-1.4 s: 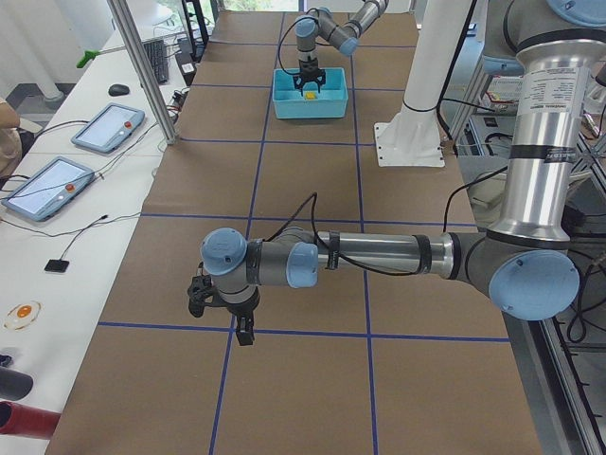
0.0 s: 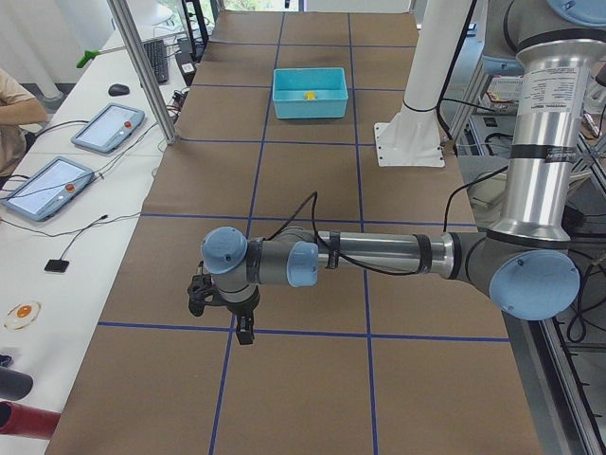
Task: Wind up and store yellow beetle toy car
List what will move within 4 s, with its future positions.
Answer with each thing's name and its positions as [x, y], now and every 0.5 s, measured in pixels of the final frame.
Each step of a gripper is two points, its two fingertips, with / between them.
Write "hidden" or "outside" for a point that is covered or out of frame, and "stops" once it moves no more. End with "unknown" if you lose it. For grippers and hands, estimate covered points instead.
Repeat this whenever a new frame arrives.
robot's right gripper: [287, 10]/[281, 2] [303, 8]/outside stops

